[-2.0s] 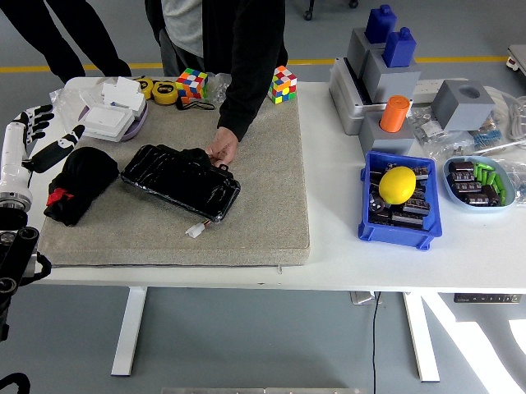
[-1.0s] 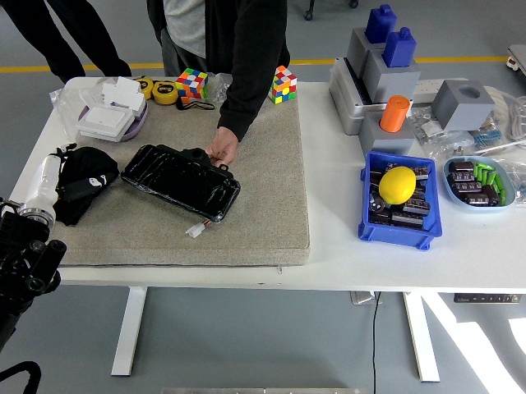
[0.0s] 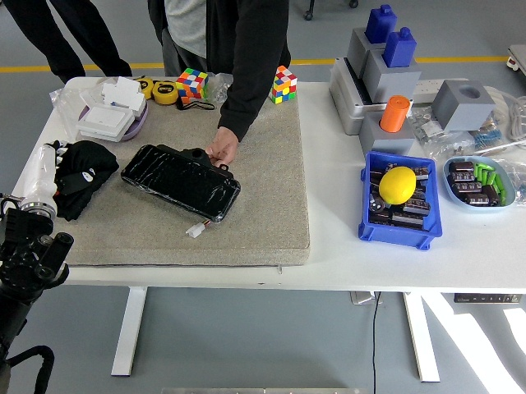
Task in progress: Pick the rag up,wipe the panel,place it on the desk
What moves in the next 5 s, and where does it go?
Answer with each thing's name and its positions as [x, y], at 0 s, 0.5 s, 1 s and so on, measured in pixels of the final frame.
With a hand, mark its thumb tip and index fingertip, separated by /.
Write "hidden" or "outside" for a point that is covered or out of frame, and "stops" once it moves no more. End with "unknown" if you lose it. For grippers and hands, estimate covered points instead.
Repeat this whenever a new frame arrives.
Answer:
black rag with red tag: [81, 179] [96, 158] [128, 157] [140, 163] [174, 175] [214, 197] [214, 195] [185, 179] [145, 167] [119, 162] [122, 163]
left robot hand: [93, 174]/[75, 147] [107, 154]/[87, 126] [139, 154]/[121, 123] [152, 159]/[136, 128] [187, 174]/[176, 140] [228, 199]/[224, 163] [228, 196]/[224, 161] [197, 178]/[187, 144] [156, 164]/[140, 132] [131, 158]/[112, 129] [135, 159]/[116, 129]

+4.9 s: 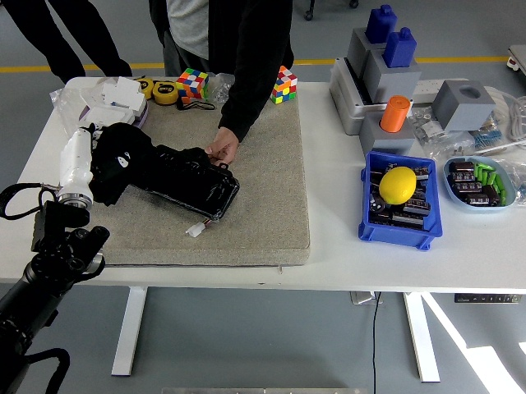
black rag with red tag: [116, 163] [149, 165] [195, 185] [212, 191] [184, 176] [139, 158] [118, 160] [134, 165] [164, 176] [201, 190] [201, 187]
left robot hand: [128, 158]/[108, 129] [162, 163]/[146, 130] [208, 186]/[201, 150] [226, 193]/[222, 157] [198, 175]/[188, 140] [150, 154]/[133, 123] [130, 156]/[110, 126] [147, 162]/[129, 131] [179, 175]/[166, 139] [216, 191]/[209, 155] [214, 188]/[206, 153]

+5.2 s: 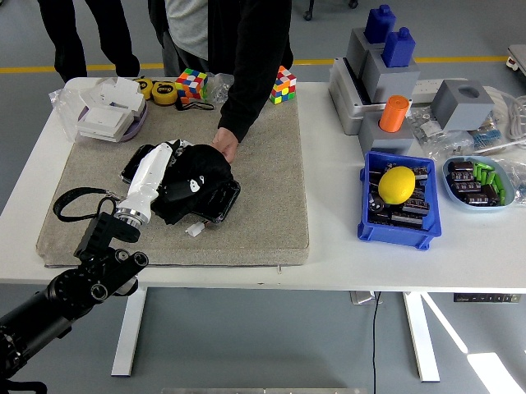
black rag with red tag: [191, 182] [157, 167] [134, 166] [117, 166] [93, 171] [86, 178] [89, 182] stops
left robot hand: [203, 182]/[193, 147] [168, 164]/[153, 131] [144, 162]/[126, 132] [127, 161]/[107, 134] [104, 165]/[82, 140] [100, 168]/[67, 136] [102, 154]/[58, 120] [75, 109]/[46, 97] [44, 108]/[24, 103] [42, 112]/[23, 107] [38, 111]/[19, 106]

